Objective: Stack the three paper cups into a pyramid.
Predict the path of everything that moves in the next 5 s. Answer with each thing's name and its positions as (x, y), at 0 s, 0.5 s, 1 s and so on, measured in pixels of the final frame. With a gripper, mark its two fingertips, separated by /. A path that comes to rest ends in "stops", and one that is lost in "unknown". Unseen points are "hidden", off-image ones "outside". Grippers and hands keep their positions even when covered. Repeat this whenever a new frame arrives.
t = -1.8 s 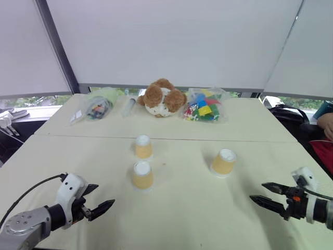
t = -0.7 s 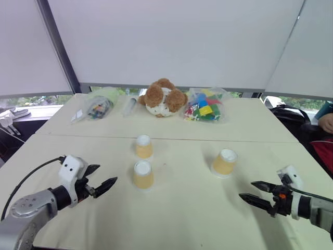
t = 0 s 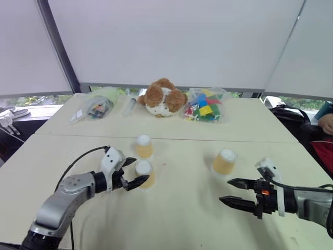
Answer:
yellow and white paper cup: (145, 174) (149, 172) (189, 181) (190, 184) stops
yellow and white paper cup: (144, 148) (145, 147) (148, 148) (146, 148) (148, 148) (151, 147) (152, 147) (151, 148) (150, 148) (149, 147) (156, 163)
left gripper: (149, 176)/(137, 159) (155, 171)/(143, 159) (197, 182)/(186, 166) (188, 178)/(177, 155) (165, 155)/(151, 141) (155, 140)/(139, 132) (159, 140)/(143, 131) (156, 143)/(140, 134) (157, 144)/(143, 134) (156, 142)/(145, 135) (163, 157)/(151, 148)
right gripper: (219, 198)/(227, 182) (219, 200)/(228, 183) (224, 201)/(234, 185) (224, 199)/(235, 184) (225, 197)/(236, 182) (226, 195)/(237, 181) (226, 195)/(238, 181) (226, 193)/(238, 178) (227, 191)/(239, 178) (229, 192)/(242, 179) (229, 188)/(241, 176)

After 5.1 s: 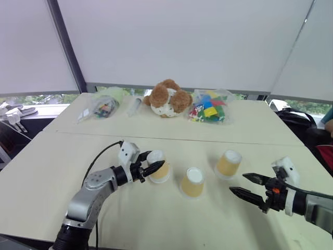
yellow and white paper cup: (158, 167) (172, 172) (170, 176) (171, 179) stops
yellow and white paper cup: (228, 165) (228, 165) (228, 165) (228, 165) (228, 165) (228, 165) (216, 159) (203, 153) (189, 155) (187, 165) (184, 165)
left gripper: (165, 160)/(153, 151) (181, 168)/(169, 155) (179, 173)/(168, 160) (179, 177)/(169, 163) (177, 184)/(165, 164) (146, 189)/(139, 165) (144, 188)/(137, 164) (142, 188)/(134, 164) (140, 187)/(133, 164) (144, 185)/(135, 161) (145, 187)/(136, 163)
right gripper: (229, 187)/(241, 176) (228, 192)/(241, 180) (227, 189)/(240, 177) (227, 189)/(240, 176) (228, 186)/(241, 174) (236, 167)/(253, 160) (220, 159)/(235, 149) (204, 152)/(217, 138) (187, 153)/(196, 135) (183, 162)/(191, 144) (181, 163)/(188, 144)

